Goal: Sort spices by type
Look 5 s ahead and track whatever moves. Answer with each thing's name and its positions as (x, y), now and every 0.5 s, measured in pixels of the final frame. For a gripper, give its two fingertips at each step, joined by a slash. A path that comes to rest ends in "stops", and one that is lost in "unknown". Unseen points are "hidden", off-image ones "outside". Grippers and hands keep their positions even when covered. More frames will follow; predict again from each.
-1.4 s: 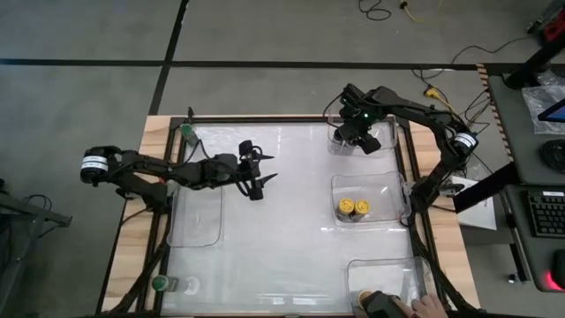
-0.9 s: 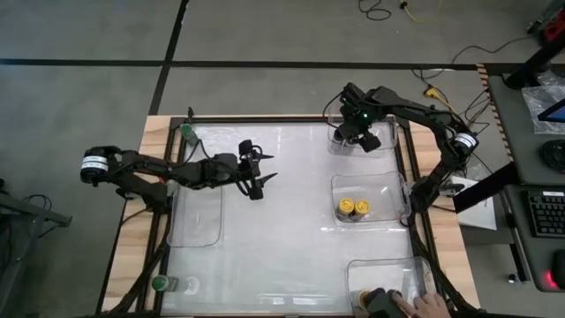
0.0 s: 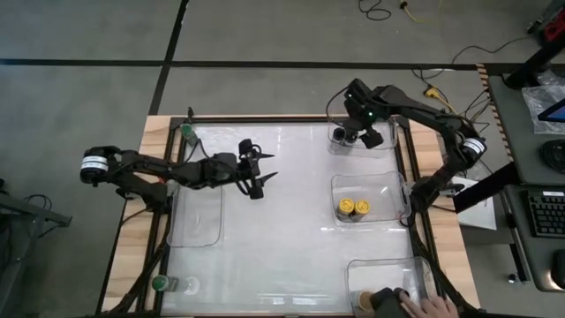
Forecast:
green-lidded spice jar: (190, 135) hidden hidden (190, 135) (190, 135) (190, 135) (190, 135) (190, 135) (190, 137) (192, 142) (196, 148)
robot's left gripper: (275, 156)/(278, 171) (254, 138)/(259, 152) (218, 116)/(227, 129) (191, 122)/(202, 129) (191, 131)/(204, 136) (188, 124)/(206, 129) (186, 118)/(202, 127) (185, 125)/(199, 135) (185, 129)/(198, 139) (185, 138)/(196, 147) (191, 141)/(197, 148)
robot's right gripper: (358, 137)/(351, 124) (338, 137)/(332, 119) (298, 158)/(297, 140) (297, 194)/(294, 175) (306, 225)/(303, 209) (312, 238)/(308, 221) (317, 239)/(313, 223) (323, 246)/(319, 230) stops

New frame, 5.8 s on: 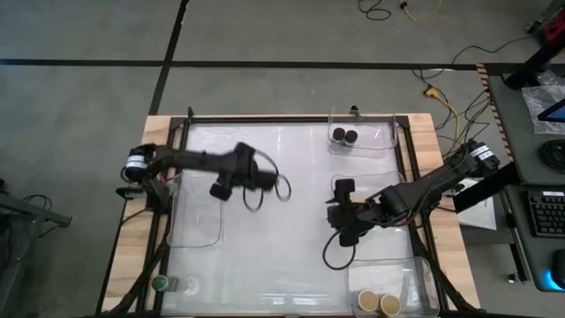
green-lidded spice jar: (226, 179) (248, 207) (258, 232) (260, 240) (262, 244) (263, 247) (263, 249) hidden hidden (264, 251) hidden
robot's left gripper: (233, 162)/(227, 172) (256, 204)/(246, 210) (266, 229)/(256, 233) (268, 237)/(256, 243) (270, 244)/(258, 253) (270, 241)/(256, 256) (267, 239)/(255, 255) (274, 236)/(266, 256) (249, 214)/(262, 234) (241, 220)/(259, 232) (248, 234)/(268, 243)
robot's right gripper: (327, 217)/(326, 203) (324, 218)/(323, 204) (321, 219)/(321, 205) (321, 220)/(321, 204) (321, 220)/(321, 204) (321, 220)/(321, 204) (321, 221)/(321, 203) (321, 220)/(321, 203) (319, 231)/(322, 211) (336, 276)/(335, 256) (344, 296)/(339, 274)

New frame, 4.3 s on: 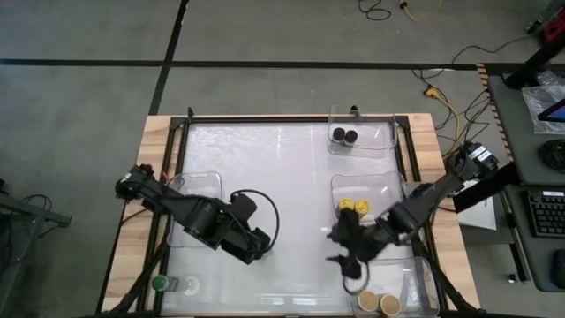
robot's left gripper: (240, 219)/(258, 232) (244, 227)/(264, 237) (255, 238)/(272, 253) (258, 231)/(271, 249) (254, 235)/(265, 252) (262, 236)/(273, 252) (260, 238)/(272, 253) (259, 238)/(270, 253) (264, 238)/(275, 253) (258, 240)/(269, 253) (259, 242)/(263, 253)
robot's right gripper: (326, 256)/(326, 237) (343, 295)/(339, 274) stops

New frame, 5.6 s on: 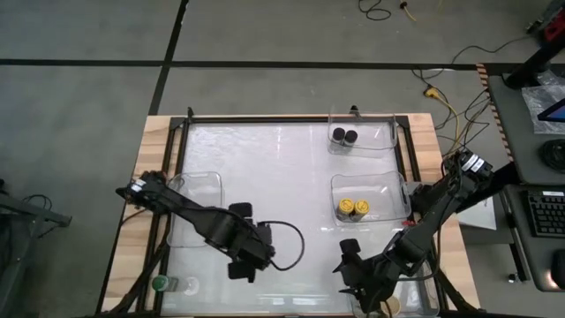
green-lidded spice jar: hidden hidden (196, 214) (193, 220) (193, 227) (195, 230) (196, 231) hidden hidden hidden hidden
robot's left gripper: (249, 235)/(249, 248) (210, 209)/(211, 222) (188, 209)/(189, 220) (190, 223)/(190, 234) (195, 226)/(194, 237) (196, 230)/(195, 240) (195, 228)/(195, 244) (194, 230)/(193, 245) (187, 231)/(187, 245) (181, 225)/(181, 238) (213, 230)/(213, 244)
robot's right gripper: (340, 291)/(334, 274) (322, 277)/(317, 262) (288, 243)/(287, 228) (272, 267)/(270, 252) (269, 275)/(266, 260) stops

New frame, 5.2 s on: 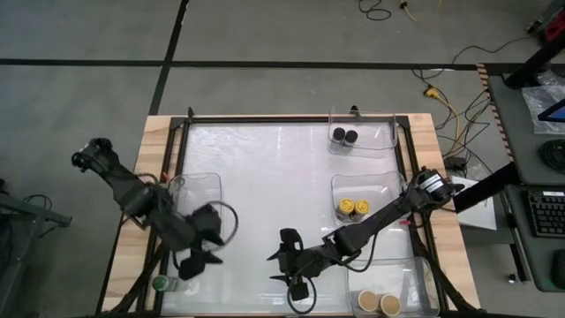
robot's left gripper: (223, 246)/(221, 262) (219, 296)/(215, 315) (196, 294)/(196, 312) (161, 288)/(160, 307) (159, 276)/(156, 294) (156, 273)/(151, 294) (160, 273)/(155, 294) (162, 273)/(157, 293) (162, 277)/(158, 290) (170, 283)/(168, 298) (213, 268)/(214, 284)
robot's right gripper: (271, 277)/(268, 262) (272, 281)/(270, 266) (277, 290)/(274, 275) (282, 300)/(278, 285) (284, 304)/(279, 289) (286, 306)/(280, 291) (288, 309)/(283, 294) stops

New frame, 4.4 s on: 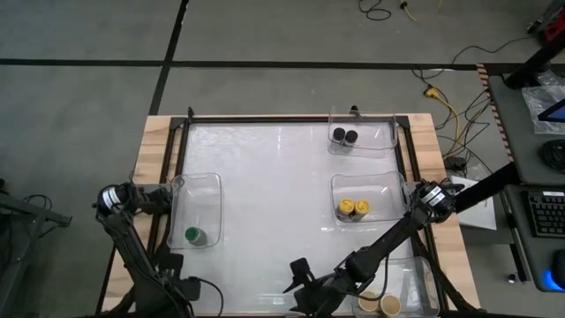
green-lidded spice jar: hidden hidden (236, 245) (215, 222) (209, 223) (208, 224) (207, 225) (206, 226) (204, 233) (202, 238) (200, 240)
robot's left gripper: (166, 282)/(163, 297) (208, 274)/(209, 289) (225, 239)/(226, 254) (197, 214)/(200, 226) (203, 214)/(200, 226) (207, 208)/(202, 220) (201, 202)/(194, 212) (208, 210)/(198, 216) (205, 222)/(194, 227) (207, 228)/(196, 233) (204, 235)/(193, 239)
robot's right gripper: (289, 309)/(284, 294) (289, 309)/(284, 294) (290, 310)/(285, 295) (291, 307)/(285, 292) (283, 295)/(278, 280) (271, 269)/(268, 255) (263, 251)/(262, 237) (266, 250)/(269, 236) (268, 257)/(271, 242) (268, 263)/(272, 249) (269, 266)/(273, 251)

